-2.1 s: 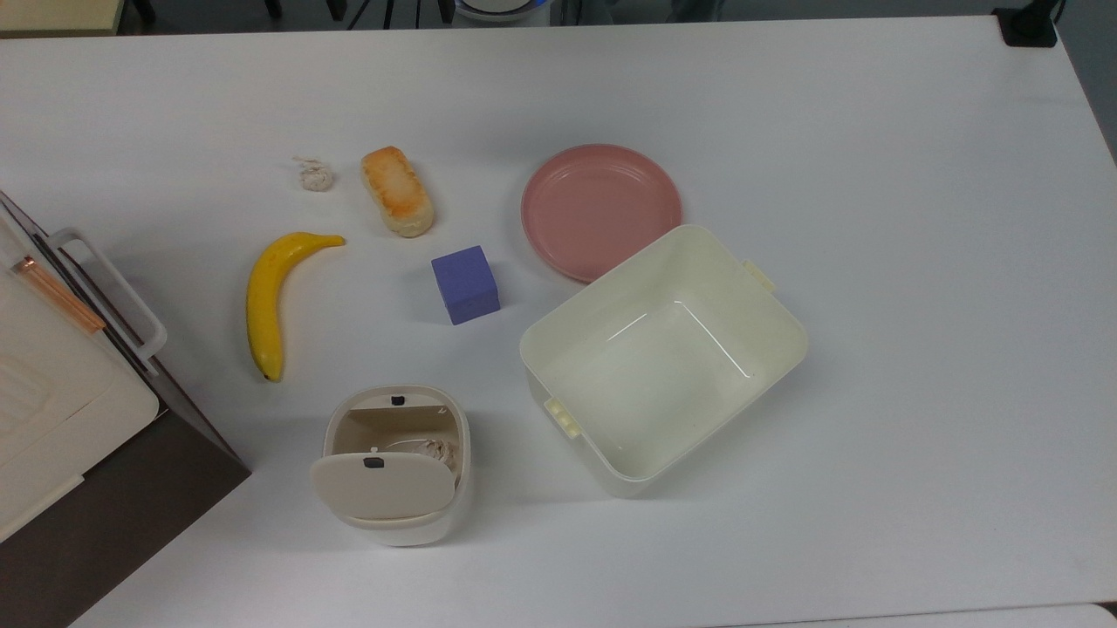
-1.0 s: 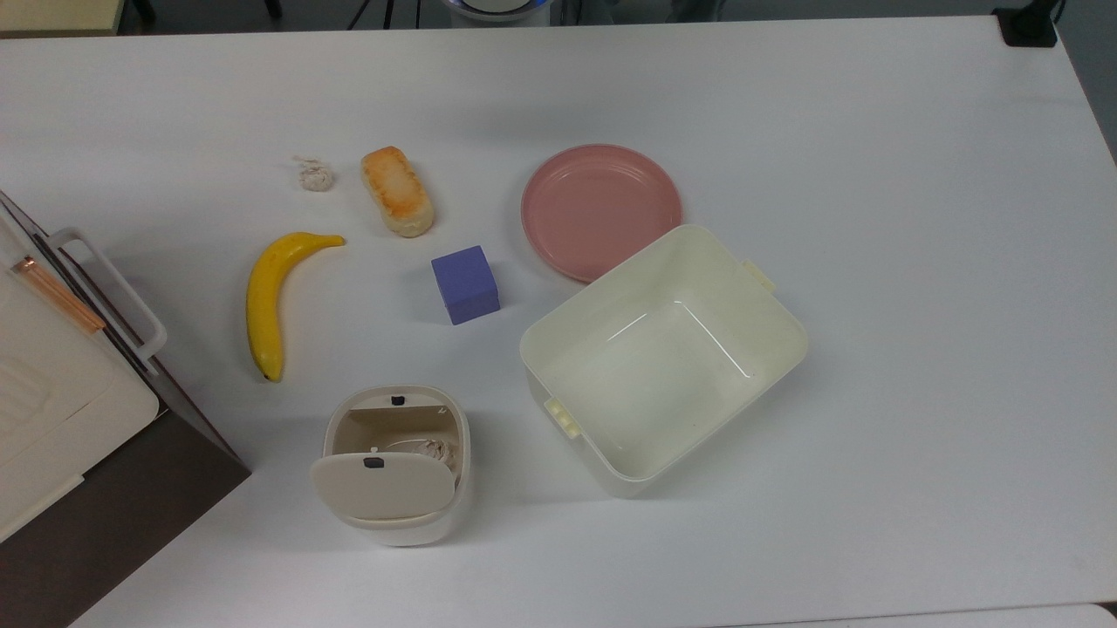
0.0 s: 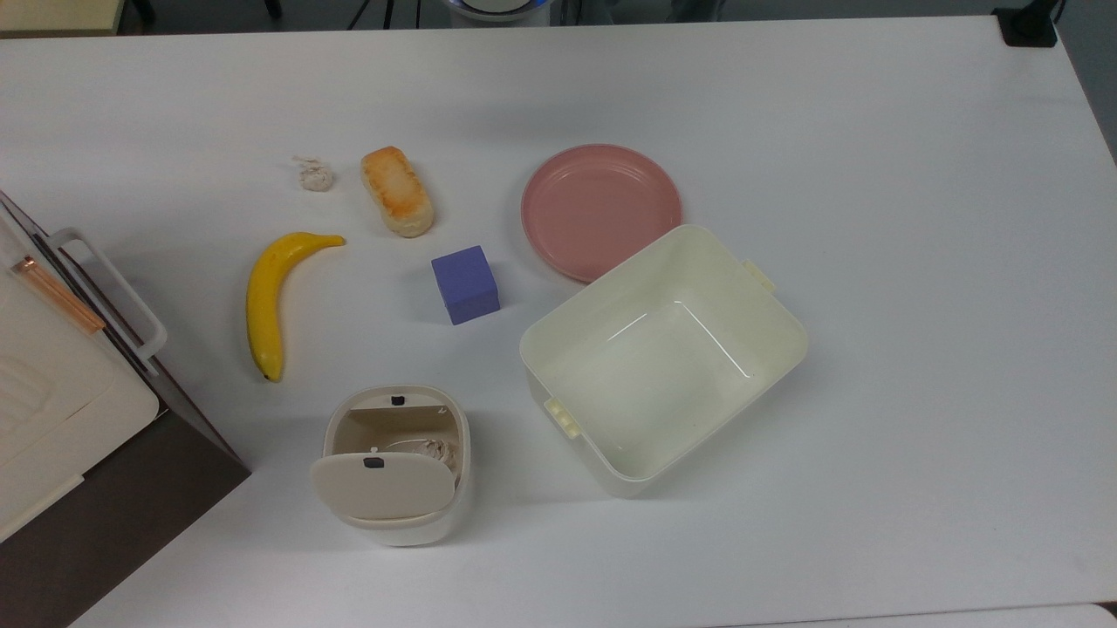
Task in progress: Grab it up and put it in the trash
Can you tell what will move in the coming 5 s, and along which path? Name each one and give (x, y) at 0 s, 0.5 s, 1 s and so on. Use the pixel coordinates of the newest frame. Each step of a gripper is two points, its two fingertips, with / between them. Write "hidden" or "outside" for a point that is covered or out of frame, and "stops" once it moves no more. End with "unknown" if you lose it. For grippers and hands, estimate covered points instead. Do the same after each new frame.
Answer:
black robot gripper: outside outside outside outside (241, 30)/(339, 40) (256, 79)/(350, 87) (236, 98)/(326, 106) (237, 128)/(322, 133) (255, 156)/(333, 158) (261, 163)/(328, 163) (275, 168)/(327, 168)

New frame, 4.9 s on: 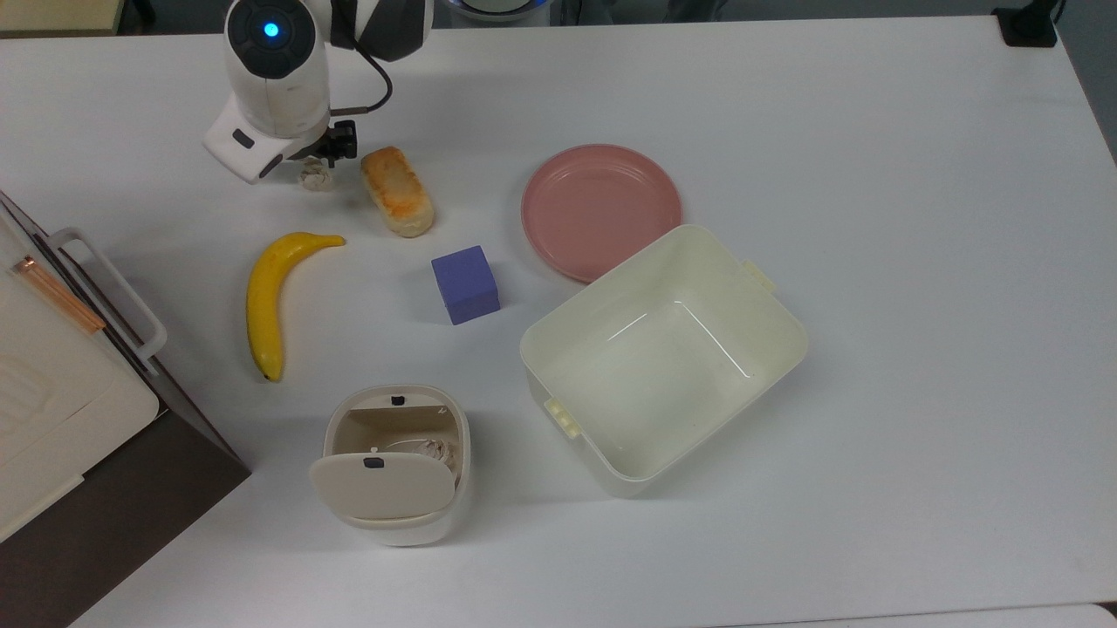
black robot gripper: (272, 167)/(332, 167) (290, 169)/(304, 169) (266, 172)/(314, 172) (265, 171)/(330, 171) (277, 177)/(345, 177) (283, 195)/(347, 197) (286, 197)/(352, 199) (286, 196)/(357, 199) (283, 195)/(343, 200) (284, 189)/(344, 199) (290, 181)/(340, 190)

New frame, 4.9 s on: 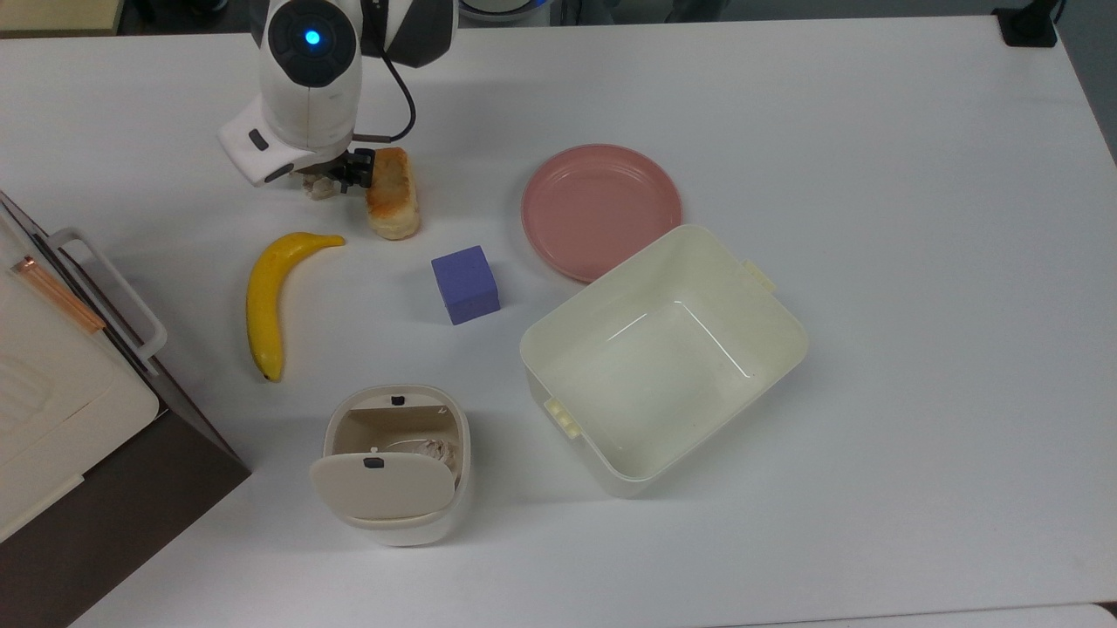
crumpled white paper: (318, 183) (307, 181) (288, 191) (305, 229) (318, 289) (350, 360) (354, 380) (370, 410) (383, 422) (407, 434) hidden
black robot gripper: (286, 180)/(344, 190) (306, 186)/(321, 190) (283, 196)/(301, 202) (301, 229)/(320, 238) (309, 291)/(330, 299) (343, 364)/(363, 372) (347, 381)/(370, 388) (365, 412)/(386, 417) (378, 423)/(397, 428) (385, 432)/(426, 434) (345, 421)/(439, 426)

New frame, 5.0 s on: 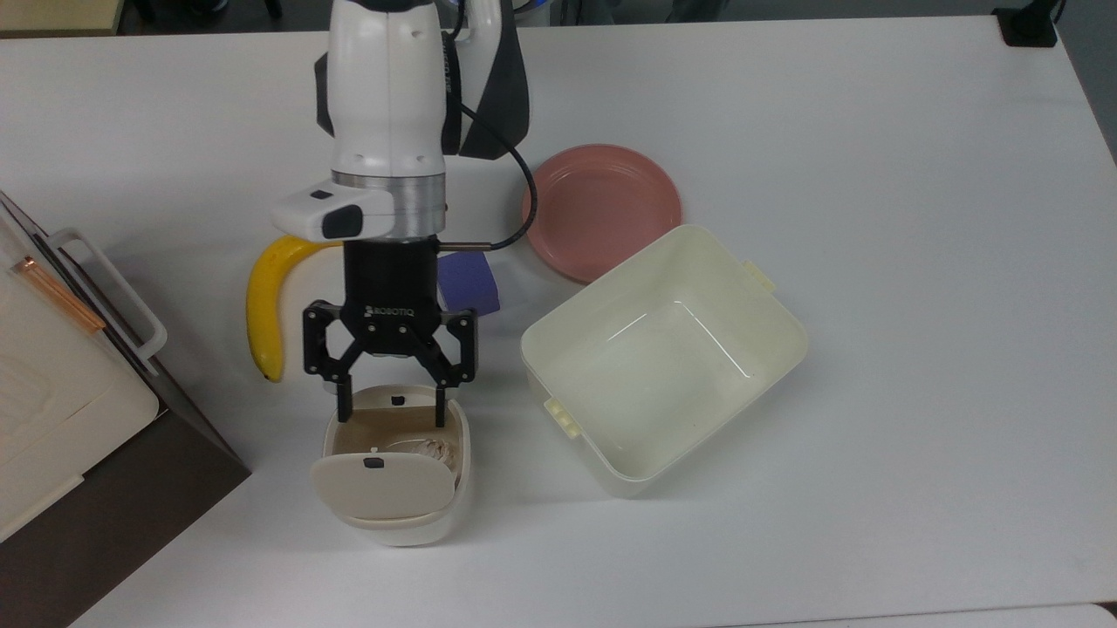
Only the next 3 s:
black robot gripper: (344, 420)/(440, 426) (273, 284)/(378, 310) (302, 101)/(411, 117) outside outside outside outside

